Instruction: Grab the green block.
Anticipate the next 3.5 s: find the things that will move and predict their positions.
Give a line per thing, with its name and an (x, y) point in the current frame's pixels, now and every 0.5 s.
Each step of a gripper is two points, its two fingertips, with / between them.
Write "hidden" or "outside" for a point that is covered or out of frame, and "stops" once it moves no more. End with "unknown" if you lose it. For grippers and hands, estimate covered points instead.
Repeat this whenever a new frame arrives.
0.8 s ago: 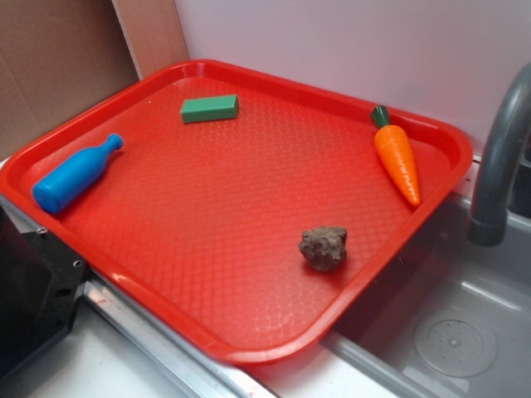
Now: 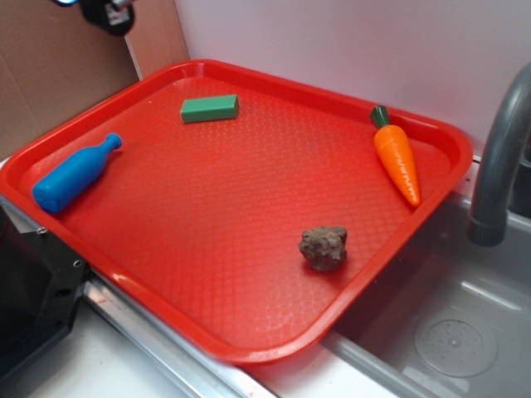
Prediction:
green block: (209, 109) (209, 109) (209, 109) (209, 109) (210, 109) (200, 100) (147, 46) (102, 15)
robot's right gripper: (72, 9)/(117, 31) (171, 48)/(195, 72) (170, 79)/(183, 105) (194, 107)/(202, 131) (219, 106)/(224, 130) (215, 114)/(217, 134) (165, 43)/(170, 65) (104, 17)/(127, 27)

